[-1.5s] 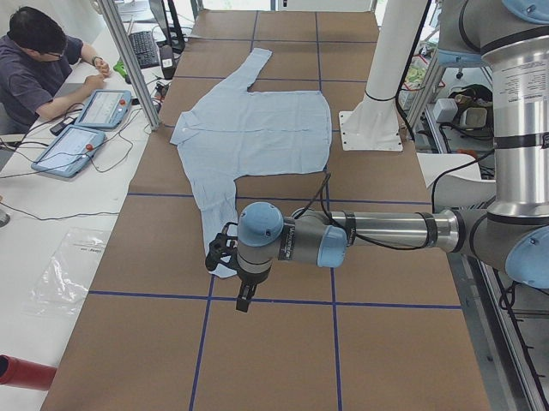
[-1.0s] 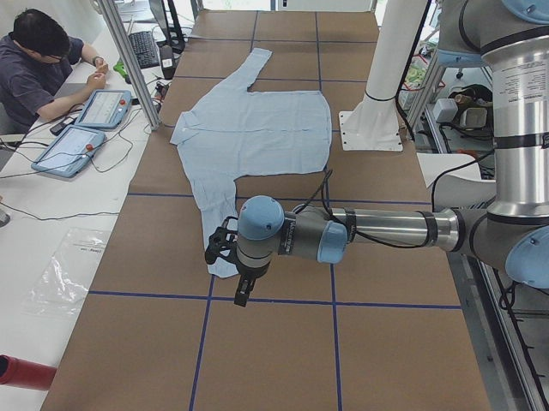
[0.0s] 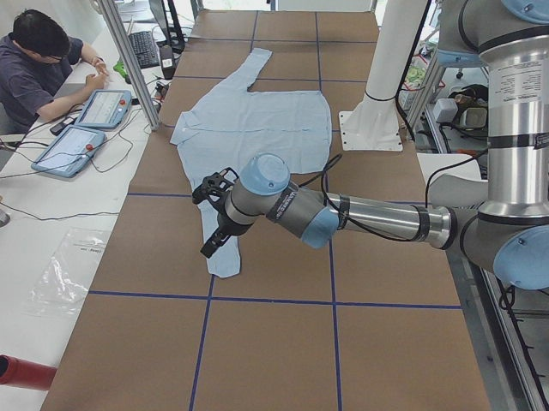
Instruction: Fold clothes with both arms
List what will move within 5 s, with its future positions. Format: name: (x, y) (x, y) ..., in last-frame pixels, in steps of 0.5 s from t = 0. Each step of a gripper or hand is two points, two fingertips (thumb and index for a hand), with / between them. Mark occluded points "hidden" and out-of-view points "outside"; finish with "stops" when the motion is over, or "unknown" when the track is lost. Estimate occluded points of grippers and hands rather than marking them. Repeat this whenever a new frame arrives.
robot's right gripper: (268, 6)/outside (262, 13)/(261, 6) (259, 35)/(261, 29) (261, 47)/(263, 41) (263, 52)/(265, 47) (265, 55)/(266, 49) (265, 55)/(265, 52) (263, 53)/(263, 53) (250, 52)/(250, 52) (237, 71)/(237, 71) (236, 103)/(236, 103)

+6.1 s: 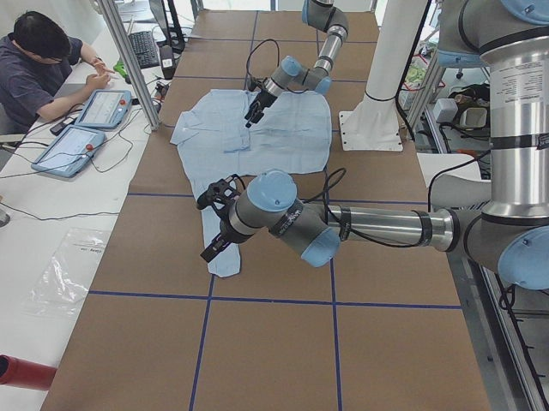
hand on the left: (105, 73)/(111, 74) (102, 73)/(108, 73) (100, 72)/(105, 71) (98, 72)/(102, 69) (98, 73)/(102, 72) (98, 73)/(102, 74) (98, 73)/(103, 75) (100, 73)/(104, 73) (101, 72)/(106, 72) (99, 71)/(104, 70) (95, 70)/(100, 70)
hand on the right: (104, 70)/(115, 73) (101, 70)/(110, 73) (99, 69)/(106, 72) (96, 69)/(101, 72) (98, 69)/(104, 74) (99, 70)/(107, 75) (100, 70)/(108, 75) (100, 69)/(108, 73) (100, 69)/(107, 72) (99, 69)/(106, 74) (99, 71)/(105, 77)
robot's left gripper: (208, 255)/(230, 234) (208, 243)/(232, 224) (216, 253)/(234, 231) (219, 261)/(229, 238) (222, 265)/(229, 242) (225, 268)/(232, 248) (228, 271)/(235, 251) (232, 270)/(238, 252) (234, 262)/(236, 255) (230, 235)/(231, 234) (222, 194)/(222, 193)
robot's right gripper: (247, 127)/(246, 121) (231, 98)/(234, 87) (232, 51)/(233, 42) (241, 21)/(240, 13) (249, 15)/(247, 7) stops

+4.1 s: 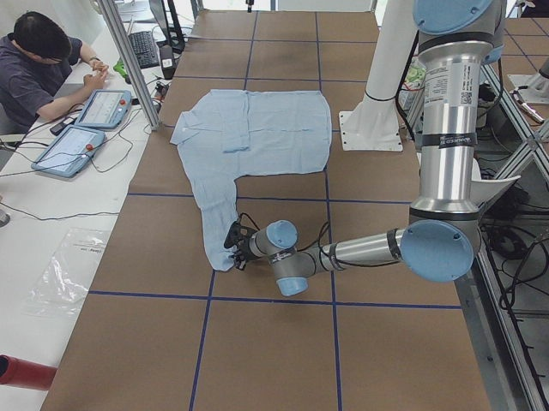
light blue shirt: (244, 147) (245, 145) (246, 142) (249, 138) (251, 134) stops
robot's left gripper: (234, 257)/(235, 254) (228, 222)/(229, 221) (216, 180)/(217, 179) (219, 133)/(220, 131) (232, 109)/(232, 108) (246, 105)/(247, 100) (248, 113)/(255, 97) (254, 118)/(263, 102) (252, 133)/(262, 118) (263, 145)/(272, 129) (290, 160)/(295, 142)
robot's right gripper: (250, 14)/(248, 7) (250, 14)/(248, 7) (250, 14)/(248, 7) (250, 14)/(248, 7) (249, 14)/(248, 7) (249, 14)/(247, 7) (248, 14)/(247, 7) (248, 25)/(248, 19) (249, 48)/(251, 41) (272, 59)/(274, 52) (293, 67)/(295, 59)

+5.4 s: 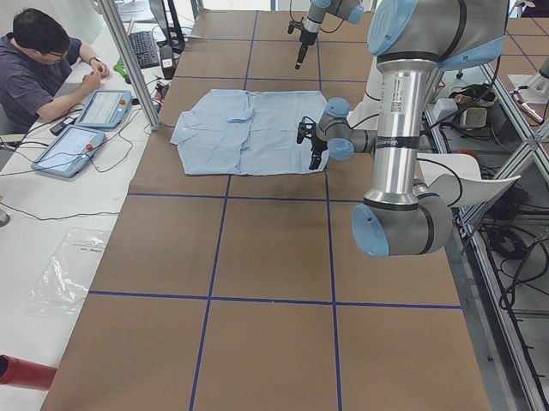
robot's left gripper: (310, 168)/(312, 151) (319, 172)/(319, 159) (319, 171)/(320, 163) (319, 169)/(319, 165) (318, 162)/(318, 162) (318, 154)/(318, 154) (317, 151)/(317, 151) stops
robot's right gripper: (297, 70)/(299, 62) (297, 71)/(299, 63) (297, 70)/(299, 63) (297, 71)/(299, 63) (299, 72)/(301, 65) (304, 78)/(306, 70) (307, 87)/(310, 81) (312, 94)/(314, 90) (314, 95)/(315, 91) stops

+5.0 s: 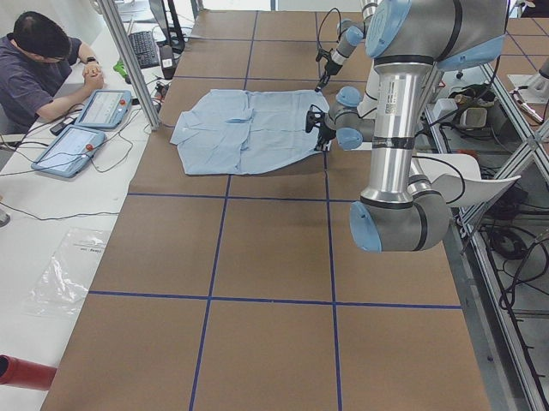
light blue shirt: (250, 131) (256, 125) (261, 119) (259, 120) (256, 122) (251, 124) (246, 126) (244, 128) stops
hand on the right: (93, 71)/(97, 75) (94, 71)/(98, 76) (95, 71)/(100, 76) (97, 70)/(102, 75) (98, 69)/(104, 74) (99, 69)/(105, 74) (99, 69)/(107, 74) (100, 70)/(109, 75) stops
robot's left gripper: (316, 150)/(316, 150) (321, 136)/(321, 136) (331, 110)/(331, 110) (314, 107)/(314, 106) (275, 107)/(275, 107) (247, 112)/(247, 112) (226, 133)/(226, 133) (218, 154)/(218, 154) (222, 157)/(222, 157) (223, 159)/(228, 150) (246, 164)/(253, 149)
robot's right gripper: (316, 92)/(316, 92) (318, 71)/(318, 71) (325, 47)/(325, 47) (313, 38)/(313, 38) (286, 32)/(286, 32) (254, 41)/(254, 41) (238, 59)/(238, 59) (240, 75)/(240, 75) (241, 81)/(241, 81) (239, 80)/(241, 73) (240, 79)/(243, 67)

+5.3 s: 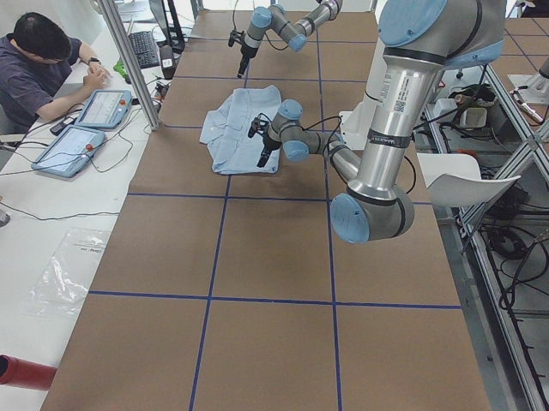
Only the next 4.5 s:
light blue shirt: (244, 131) (244, 131) (244, 131) (244, 135) (242, 140) (234, 146) (225, 152) (221, 155) (219, 158) (218, 158)
robot's left gripper: (258, 166)/(264, 151) (265, 170)/(270, 159) (267, 170)/(270, 161) (272, 169)/(272, 168) (257, 176)/(257, 176) (209, 180)/(209, 180) (175, 181)/(175, 181) (167, 187)/(174, 181) (175, 190)/(190, 178) (175, 191)/(190, 178)
robot's right gripper: (240, 79)/(243, 67) (240, 79)/(243, 67) (239, 79)/(243, 67) (239, 79)/(243, 68) (239, 79)/(243, 68) (240, 84)/(243, 74) (241, 88)/(245, 78) (234, 97)/(241, 88) (218, 115)/(230, 109) (218, 123)/(228, 117)

